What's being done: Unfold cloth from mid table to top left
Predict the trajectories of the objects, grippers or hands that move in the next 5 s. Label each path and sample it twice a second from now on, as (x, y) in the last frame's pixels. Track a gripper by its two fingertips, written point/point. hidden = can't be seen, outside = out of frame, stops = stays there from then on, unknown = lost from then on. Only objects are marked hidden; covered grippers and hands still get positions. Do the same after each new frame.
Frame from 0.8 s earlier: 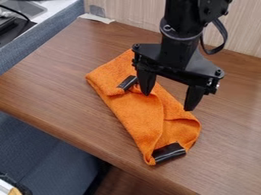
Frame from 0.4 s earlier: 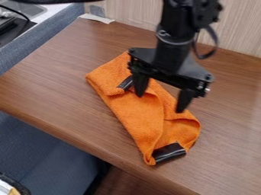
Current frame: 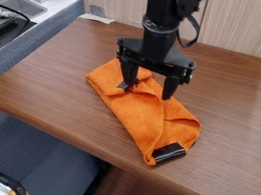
orange cloth: (143, 104) (143, 104) (143, 104) (143, 104) (143, 103) (142, 102) (136, 97) (128, 93) (121, 90) (116, 89) (116, 90)
black robot gripper: (129, 85)/(165, 99) (121, 87)/(153, 101) (112, 89)/(141, 102) (111, 91)/(128, 99) (115, 78)/(125, 83) (112, 60)/(118, 63) (88, 49)/(94, 50) (74, 57)/(81, 59) (59, 56)/(74, 59) (43, 44)/(74, 49) (37, 31)/(67, 37)

